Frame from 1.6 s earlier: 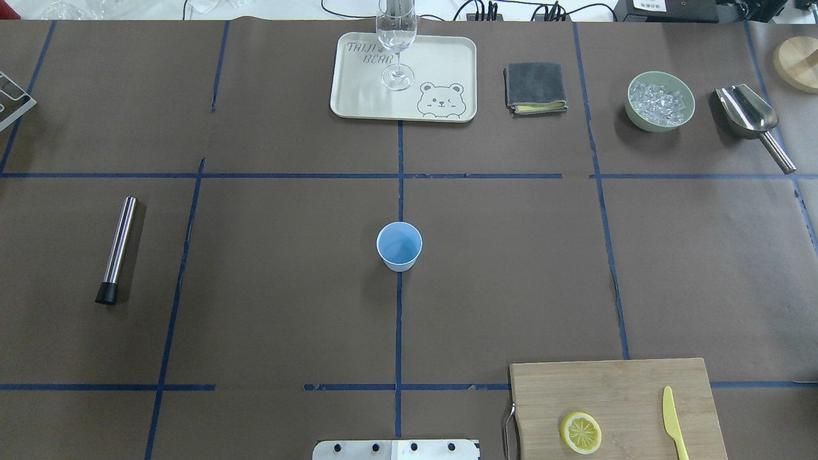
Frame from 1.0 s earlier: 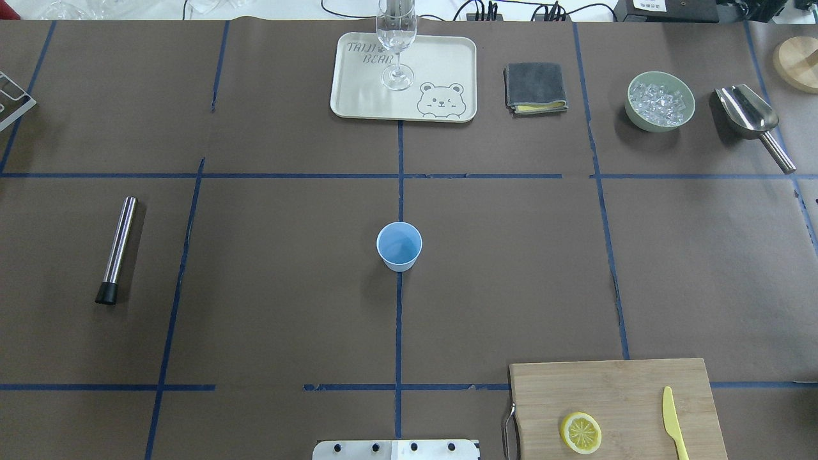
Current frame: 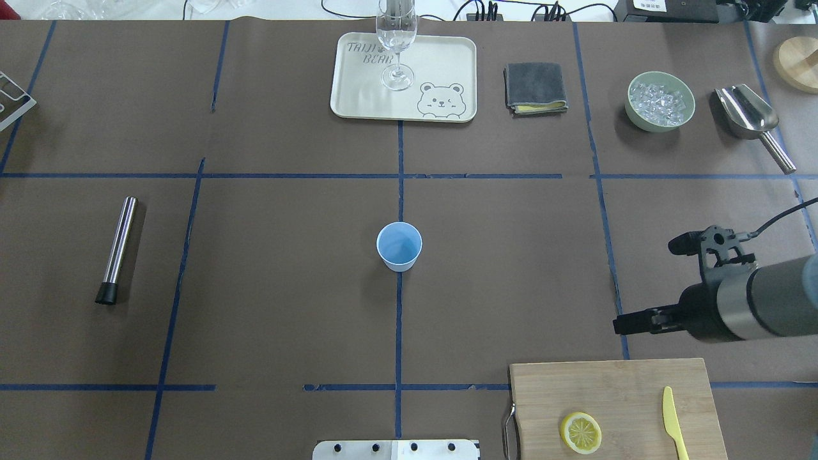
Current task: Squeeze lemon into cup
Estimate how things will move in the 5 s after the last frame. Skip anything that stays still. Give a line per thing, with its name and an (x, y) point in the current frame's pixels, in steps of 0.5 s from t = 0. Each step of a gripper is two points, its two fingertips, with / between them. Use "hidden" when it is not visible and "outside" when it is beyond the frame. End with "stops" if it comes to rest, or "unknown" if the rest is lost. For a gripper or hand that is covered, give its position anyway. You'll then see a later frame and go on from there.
robot's right gripper: (618, 326)/(666, 321) (564, 386)/(614, 384) (562, 420)/(614, 416) (566, 427)/(619, 423) (556, 430)/(608, 426) (556, 429)/(607, 425) (557, 430)/(605, 426) (559, 430)/(599, 427) (564, 428)/(591, 426) (566, 426)/(591, 424) (566, 418)/(592, 416)

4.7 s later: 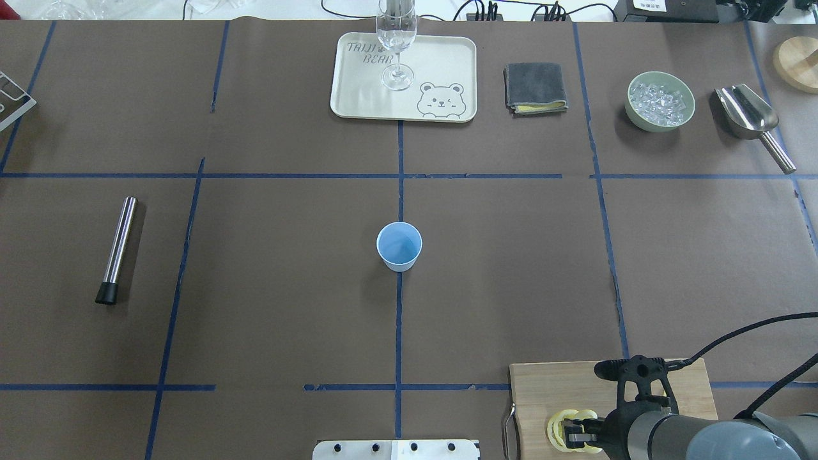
lemon slice: (587, 432) (570, 415) (527, 379) (424, 274) (393, 239) (393, 243) (398, 251) stops
robot's left gripper: outside outside outside outside outside outside outside outside (18, 194)/(59, 196) (76, 210)/(118, 214) (102, 215)/(143, 220)
robot's right gripper: (568, 425)/(594, 423) (549, 407)/(575, 406) (466, 337)/(494, 340) (399, 254)/(429, 262) (377, 224)/(405, 233) (383, 233)/(412, 242) (380, 233)/(418, 244) (402, 211)/(449, 226) (460, 202)/(511, 213) (466, 205)/(517, 215) (467, 206)/(517, 217)

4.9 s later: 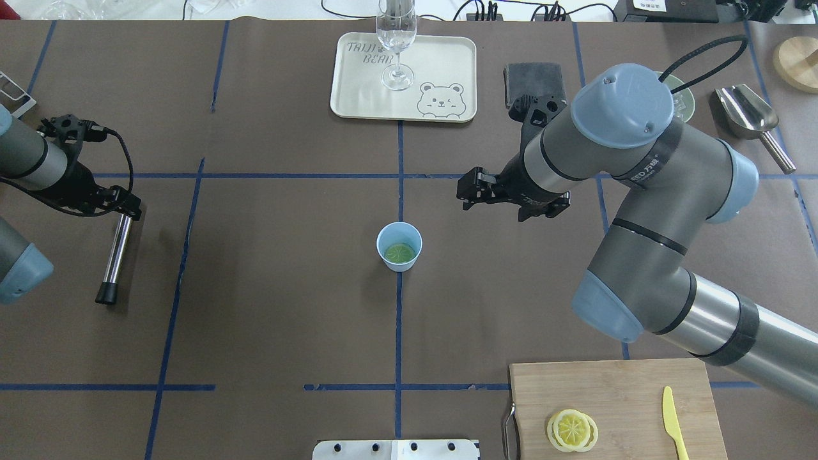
steel muddler with black tip: (118, 250) (118, 250) (117, 251) (115, 251) (114, 252) (136, 233) (195, 185) (281, 135) (341, 121) (362, 154) (372, 177)
robot's left gripper: (99, 213)/(141, 218) (110, 221)/(145, 225) (112, 223)/(143, 227) (122, 228)/(140, 230) (128, 227)/(141, 229) (146, 211)/(158, 213) (206, 159)/(219, 164) (290, 97)/(305, 105) (338, 76)/(355, 83) (353, 136)/(371, 141) (372, 154)/(389, 159)
robot's right gripper: (467, 206)/(517, 216) (466, 207)/(517, 217) (466, 207)/(516, 217) (467, 205)/(518, 216) (519, 190)/(570, 201) (638, 172)/(687, 179) (706, 162)/(755, 170) (722, 161)/(772, 169) (724, 161)/(774, 169) stops

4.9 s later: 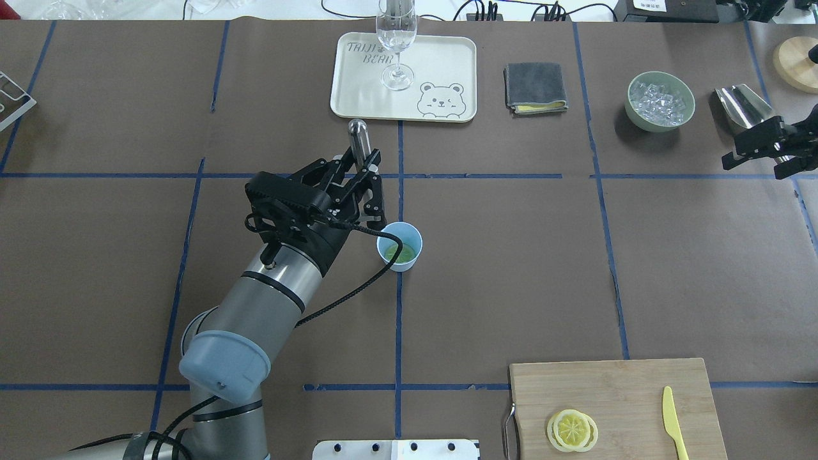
steel muddler with black tip: (367, 174) (387, 188) (397, 196) (401, 208) (403, 218) (403, 223) (405, 221) (411, 191) (406, 153) (379, 132) (256, 165)
robot's left gripper: (367, 152)/(385, 156) (379, 160)/(396, 165) (389, 166)/(406, 171) (395, 181)/(412, 186) (397, 193)/(413, 199) (397, 200)/(413, 205) (401, 197)/(417, 203) (412, 168)/(430, 175) (401, 114)/(421, 122) (351, 104)/(366, 115) (232, 142)/(243, 151)

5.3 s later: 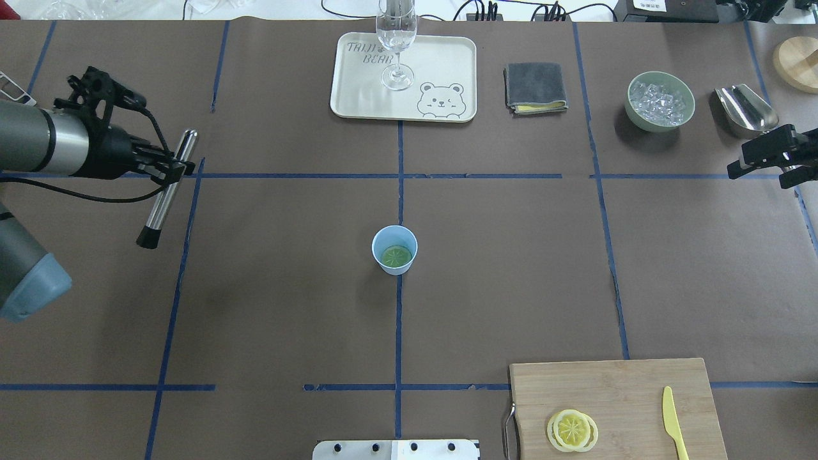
steel muddler with black tip: (167, 190) (130, 217) (118, 230) (105, 243) (98, 252) stops
robot's left gripper: (166, 168)/(178, 174) (131, 194)/(145, 194) (116, 210)/(130, 210) (111, 222)/(125, 224) (106, 228)/(120, 230) (104, 230)/(118, 232) (103, 231)/(118, 232) (90, 228)/(129, 231) (64, 185)/(111, 191) outside outside
robot's right gripper: (731, 174)/(780, 182) (730, 173)/(780, 182) (730, 172)/(779, 181) (729, 172)/(778, 181) (729, 172)/(778, 180) (730, 172)/(779, 180) (730, 171)/(779, 180) (730, 171)/(779, 180) (737, 176)/(787, 185) (776, 186)/outside outside

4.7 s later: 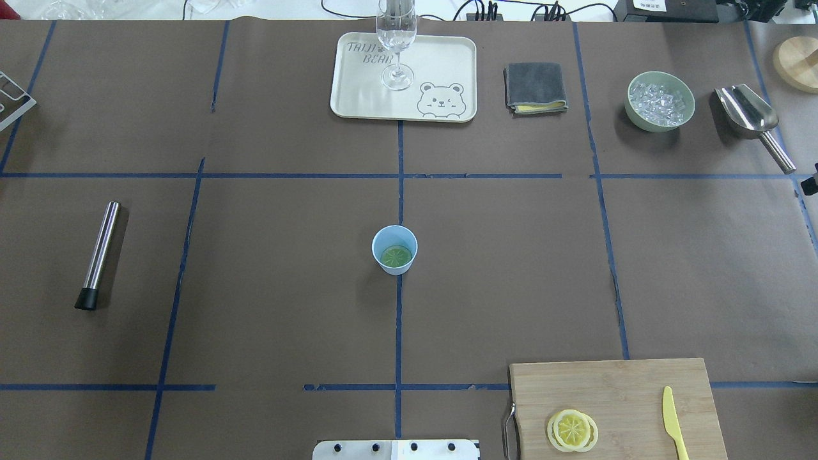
robot's right gripper: (809, 191)/outside outside outside stops

